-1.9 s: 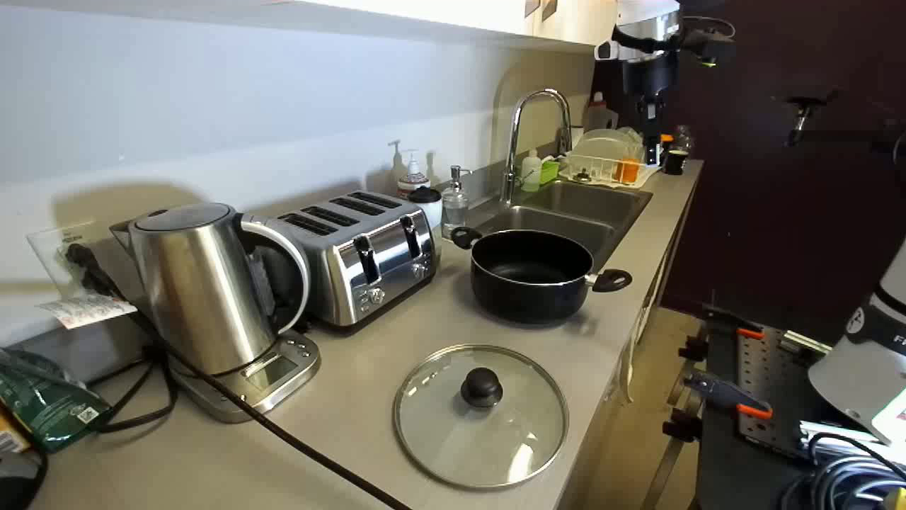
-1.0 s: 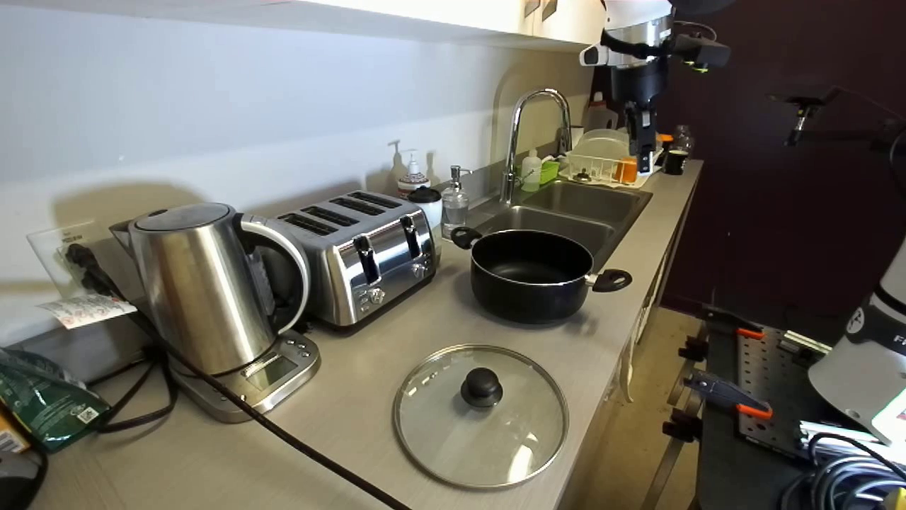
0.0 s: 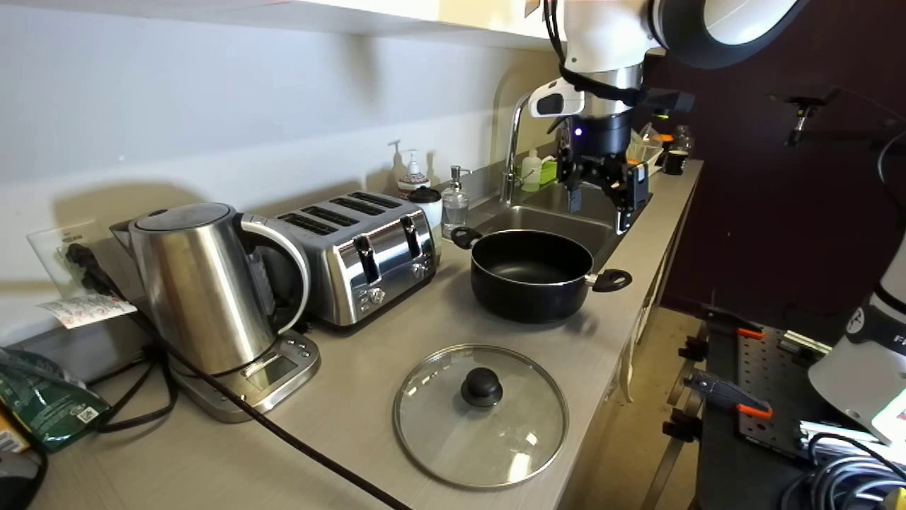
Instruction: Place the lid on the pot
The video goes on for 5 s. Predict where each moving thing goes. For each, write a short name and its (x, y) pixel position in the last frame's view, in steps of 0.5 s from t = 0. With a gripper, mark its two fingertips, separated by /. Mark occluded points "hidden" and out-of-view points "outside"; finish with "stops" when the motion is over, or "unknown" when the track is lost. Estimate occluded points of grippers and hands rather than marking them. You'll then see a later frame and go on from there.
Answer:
glass lid with black knob: (481, 415) (481, 415) (481, 415) (481, 415) (478, 419) (476, 425) (473, 425) (469, 424) (466, 426) (476, 418) (497, 373)
gripper: (573, 209)/(615, 230) (551, 261)/(605, 278) (521, 300)/(578, 314) (500, 337)/(558, 347) (484, 364)/(542, 372) (468, 368)/(527, 376) (454, 375)/(513, 384) (455, 384)/(492, 390) (452, 384)/(483, 389) (457, 379)/(491, 383) (478, 331)/(514, 335)

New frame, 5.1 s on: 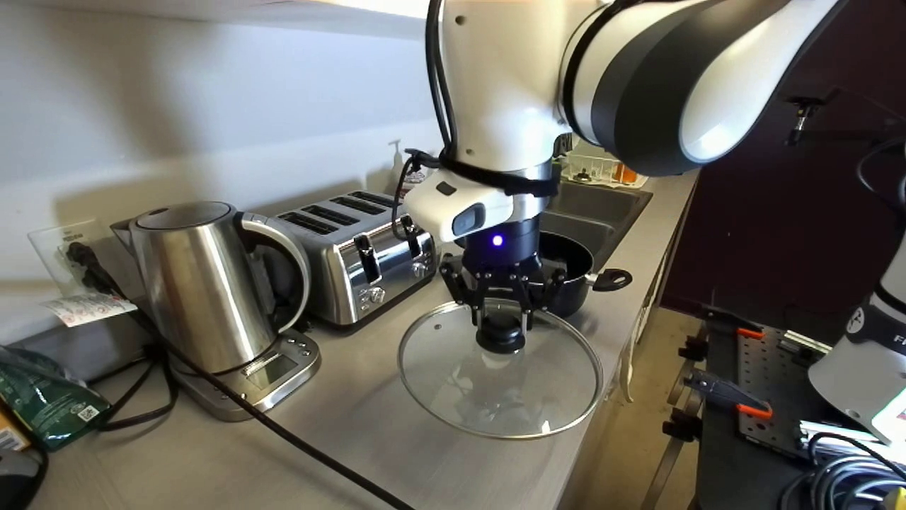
glass lid with black knob: (500, 366) (504, 299) (508, 254) (524, 230) (544, 218) (554, 220) (555, 233) (546, 240) (533, 246) (529, 249) (528, 252)
gripper: (481, 324)/(517, 327) (488, 263)/(522, 267) (494, 220)/(524, 226) (512, 201)/(539, 206) (536, 191)/(561, 195) (547, 194)/(571, 197) (546, 211)/(570, 213) (536, 218)/(559, 219) (523, 223)/(545, 225) (518, 227)/(540, 228) (517, 231)/(539, 232)

